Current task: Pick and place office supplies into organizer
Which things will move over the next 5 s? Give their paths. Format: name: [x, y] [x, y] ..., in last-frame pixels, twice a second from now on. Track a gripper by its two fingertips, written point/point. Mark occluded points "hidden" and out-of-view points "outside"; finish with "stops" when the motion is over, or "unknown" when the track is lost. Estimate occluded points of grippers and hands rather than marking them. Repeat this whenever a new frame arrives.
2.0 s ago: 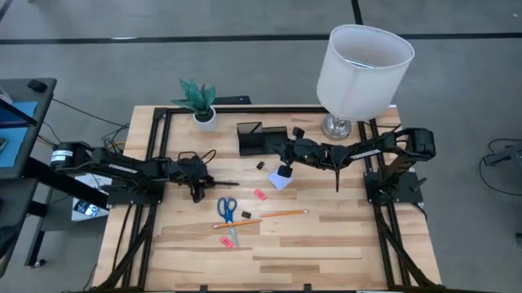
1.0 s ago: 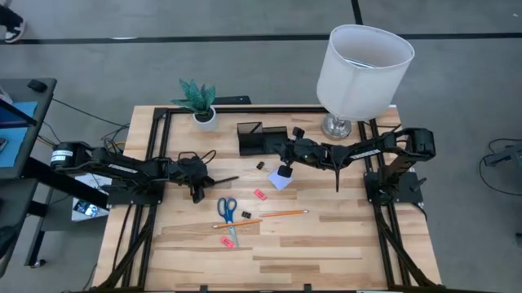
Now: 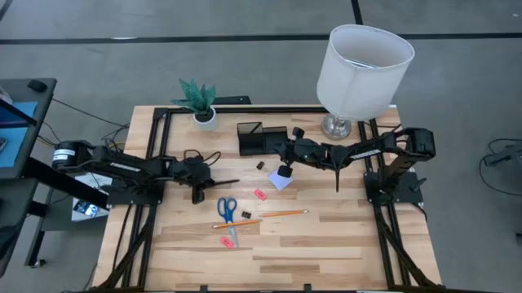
black pen: [225, 182] [228, 175] [230, 168] [232, 160] [233, 145] [238, 135] [245, 132] stops
robot's left gripper: [214, 183]/[214, 186] [216, 180]/[216, 183] [219, 173]/[219, 175] [221, 159]/[221, 162] [219, 144]/[220, 147] [222, 132]/[222, 135] [230, 124]/[230, 127] [232, 123]/[231, 125] [234, 127]/[233, 130] stops

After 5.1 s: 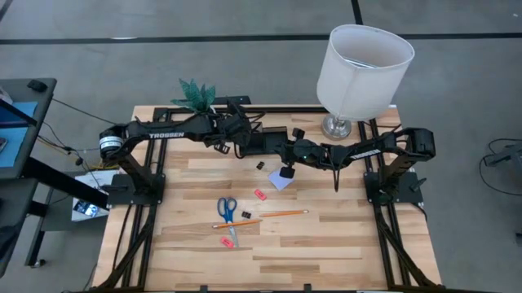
robot's left gripper: [237, 124]/[235, 126] [236, 122]/[235, 124] [237, 123]/[235, 125] [238, 123]/[236, 127] [235, 115]/[232, 121] [236, 126]/[236, 136] [220, 140]/[222, 150] [210, 145]/[211, 154] stops
robot's right gripper: [275, 150]/[276, 146] [275, 150]/[276, 146] [275, 150]/[276, 147] [275, 151]/[276, 147] [275, 151]/[276, 147] [274, 151]/[275, 147] [270, 172]/[270, 168] [289, 191]/[289, 187] [300, 199]/[301, 196] [301, 201]/[301, 198] [299, 206]/[300, 201]

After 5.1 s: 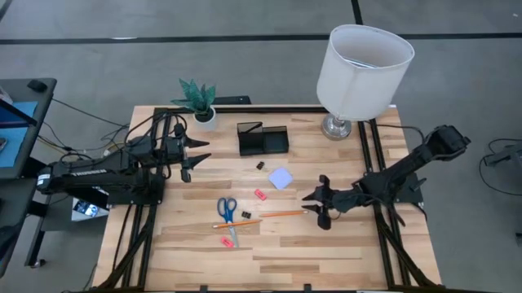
robot's right gripper: [302, 207]/[302, 201] [312, 209]/[313, 201] [315, 208]/[316, 200] [314, 211]/[315, 203] [314, 212]/[315, 204] [314, 216]/[314, 208] [312, 214]/[312, 206] [312, 216]/[312, 207] [309, 216]/[310, 208] stops

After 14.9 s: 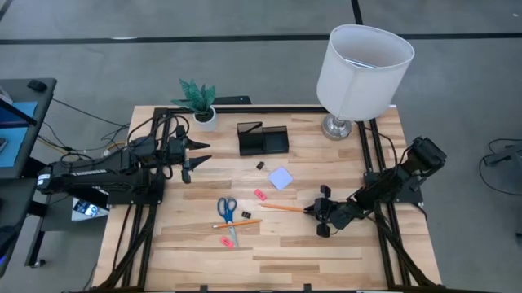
orange pencil: [284, 208] [285, 207] [284, 201] [283, 196] [281, 181] [278, 165] [275, 139] [272, 129] [266, 126] [261, 125] [256, 127]
robot's right gripper: [305, 212]/[305, 211] [306, 210]/[306, 209] [305, 207]/[305, 206] [303, 198]/[303, 197] [300, 183]/[300, 182] [295, 166]/[295, 165] [295, 140]/[295, 139] [292, 129]/[292, 128] [283, 122]/[283, 121] [278, 118]/[278, 117] [274, 116]/[274, 115]

